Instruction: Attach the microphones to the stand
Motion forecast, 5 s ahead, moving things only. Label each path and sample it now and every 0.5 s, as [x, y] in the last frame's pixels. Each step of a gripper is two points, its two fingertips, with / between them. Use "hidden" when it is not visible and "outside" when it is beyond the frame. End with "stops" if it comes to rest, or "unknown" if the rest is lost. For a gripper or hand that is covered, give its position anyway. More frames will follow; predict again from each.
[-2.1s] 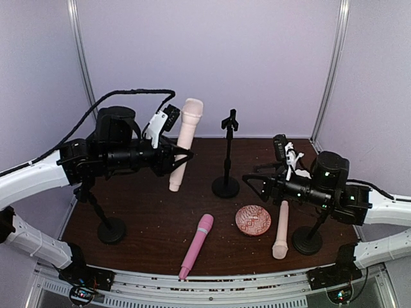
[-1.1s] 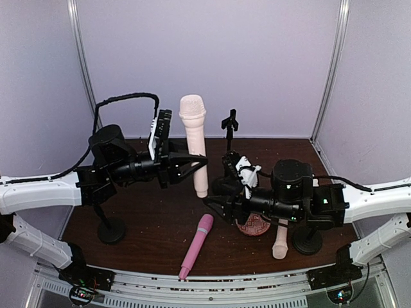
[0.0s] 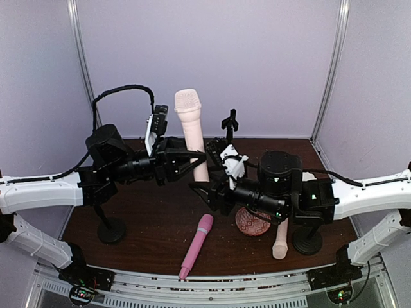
cream microphone: [194, 137] [212, 133] [288, 138] [297, 149] [298, 151] [297, 155] [291, 158] [288, 159] [288, 159] [288, 160] [261, 147]
black microphone stand: [227, 160] [227, 160] [227, 160] [227, 160] [227, 160] [225, 160] [205, 160] [202, 160] [202, 160] [203, 160] [207, 165]
robot's left gripper: [205, 148]/[205, 155] [203, 146]/[209, 159] [205, 135]/[224, 148] [219, 108]/[243, 117] [225, 123]/[240, 130] [223, 129]/[231, 136] [210, 123]/[222, 133] [197, 117]/[214, 126] [195, 118]/[209, 127] [200, 124]/[209, 131] [200, 140]/[203, 151]
robot's right gripper: [191, 183]/[203, 171] [212, 175]/[220, 167] [275, 172]/[283, 167] [285, 181]/[292, 177] [286, 183]/[293, 178] [285, 185]/[292, 181] [280, 188]/[288, 184] [278, 189]/[285, 185] [278, 189]/[285, 185] [278, 189]/[286, 185] [262, 182]/[269, 177]

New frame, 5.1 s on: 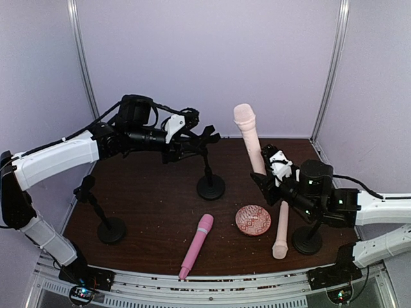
cream microphone: [252, 143] [222, 133] [205, 132] [199, 131] [199, 128] [200, 122] [213, 103] [228, 92] [233, 98] [236, 100] [236, 100]
black microphone stand: [207, 167] [206, 177] [204, 182] [202, 182] [201, 182] [202, 180] [212, 158] [223, 140] [226, 143] stops
pink microphone: [196, 245] [193, 248] [190, 249] stops
robot's left gripper: [198, 140]/[200, 151] [191, 148]/[190, 160] [190, 147]/[189, 159] [189, 147]/[188, 157] [189, 145]/[189, 155] [181, 121]/[184, 150] [166, 107]/[174, 131] [162, 105]/[172, 125] [157, 106]/[169, 118] [145, 107]/[162, 115] [128, 99]/[151, 111]
robot's right gripper: [253, 173]/[260, 167] [227, 161]/[234, 153] [218, 160]/[224, 151] [209, 159]/[214, 151] [205, 159]/[211, 152] [205, 156]/[211, 149] [221, 122]/[228, 117] [231, 116]/[238, 113] [231, 120]/[248, 115] [228, 137]/[252, 130] [232, 175]/[253, 158]

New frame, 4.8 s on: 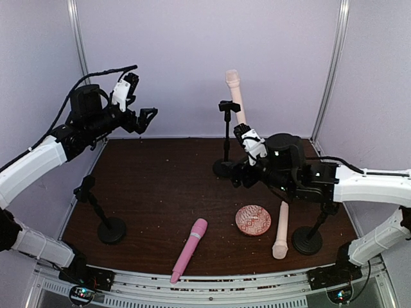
black microphone stand: [101, 213] [101, 213] [101, 213] [102, 212] [107, 203] [151, 184] [170, 179] [175, 180] [181, 182] stops
robot's left gripper: [135, 99]/[156, 112] [121, 110]/[137, 116] [96, 160]/[113, 170] [90, 180]/[101, 186] [99, 174]/[102, 176] [148, 150]/[150, 153] [178, 149]/[181, 156] [163, 130]/[172, 145] [167, 184]/[177, 195] [170, 175]/[181, 184] [173, 184]/[183, 192]
robot's right gripper: [224, 164]/[247, 150] [233, 201]/[248, 182] [223, 214]/[233, 195] [223, 216]/[232, 197] [223, 217]/[231, 198] [224, 216]/[232, 198] [224, 215]/[233, 199] [224, 216]/[233, 200] [223, 219]/[232, 204] [224, 217]/[233, 202] [222, 221]/[231, 207]

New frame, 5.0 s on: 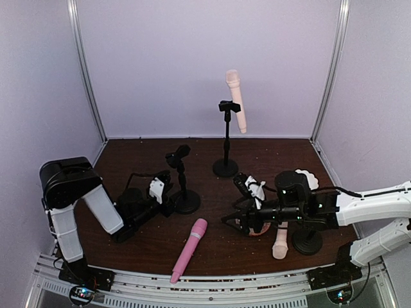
black microphone stand: [183, 182] [184, 182] [184, 163] [186, 131] [194, 157] [196, 158] [197, 159] [200, 160] [203, 151] [202, 151] [199, 152]
robot's left gripper: [173, 184]/[183, 192] [187, 182]/[191, 185] [190, 165]/[193, 168] [193, 137]/[196, 139] [199, 172]/[201, 175] [203, 168]/[204, 170] [204, 170]/[206, 173] [203, 166]/[207, 173] [204, 165]/[208, 172] [205, 167]/[207, 169] [208, 173]/[209, 177]
robot's right gripper: [222, 221]/[231, 207] [225, 228]/[235, 215] [222, 206]/[234, 191] [228, 165]/[241, 150] [214, 157]/[230, 146] [194, 154]/[210, 148] [192, 149]/[202, 145] [196, 148]/[201, 147] [199, 139]/[204, 138] [197, 141]/[201, 139] [209, 147]/[210, 137]

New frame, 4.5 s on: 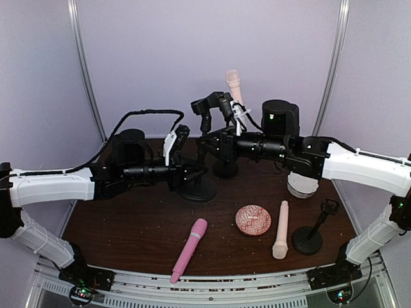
black microphone stand: [202, 151] [199, 152] [197, 153] [195, 153] [196, 155] [197, 157] [200, 160] [202, 164] [192, 147] [189, 145] [193, 151]
robot's left gripper: [205, 167]/[207, 169] [208, 173]/[209, 177] [200, 167]/[202, 170] [198, 168]/[200, 170] [198, 171]/[200, 173] [197, 171]/[199, 174] [205, 179]/[206, 182] [204, 181]/[205, 185] [193, 159]/[196, 162] [189, 158]/[192, 161] [190, 162]/[193, 164]
robot's right gripper: [197, 141]/[201, 139] [209, 147]/[210, 137] [201, 152]/[215, 145] [190, 152]/[204, 147] [190, 145]/[201, 141] [192, 151]/[197, 149] [200, 159]/[201, 155] [217, 159]/[224, 149] [217, 150]/[229, 143] [190, 139]/[206, 135] [187, 140]/[191, 139]

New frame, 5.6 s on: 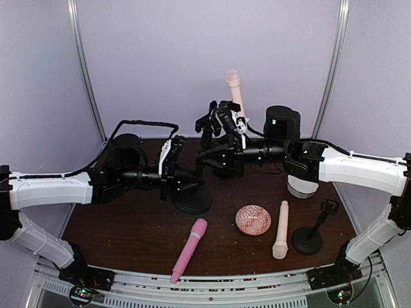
black microphone stand: [200, 161] [196, 155] [194, 150] [199, 152] [203, 153] [203, 155] [202, 157] [207, 158] [206, 159] [206, 156] [211, 152]
robot's left gripper: [203, 177]/[203, 180] [202, 172]/[202, 175] [196, 160]/[198, 163] [200, 169]/[202, 172] [208, 176]/[210, 178] [208, 181]/[210, 182] [205, 182]/[207, 182] [212, 181]/[213, 182] [211, 184]/[212, 185] [210, 180]/[211, 181] [216, 180]/[216, 181]
robot's right gripper: [198, 157]/[199, 153] [209, 166]/[215, 152] [196, 150]/[211, 142] [200, 124]/[210, 120] [212, 103]/[217, 102] [209, 107]/[223, 104] [217, 142]/[233, 135] [197, 161]/[207, 155] [201, 160]/[210, 157] [215, 153]/[223, 148] [206, 160]/[209, 155]

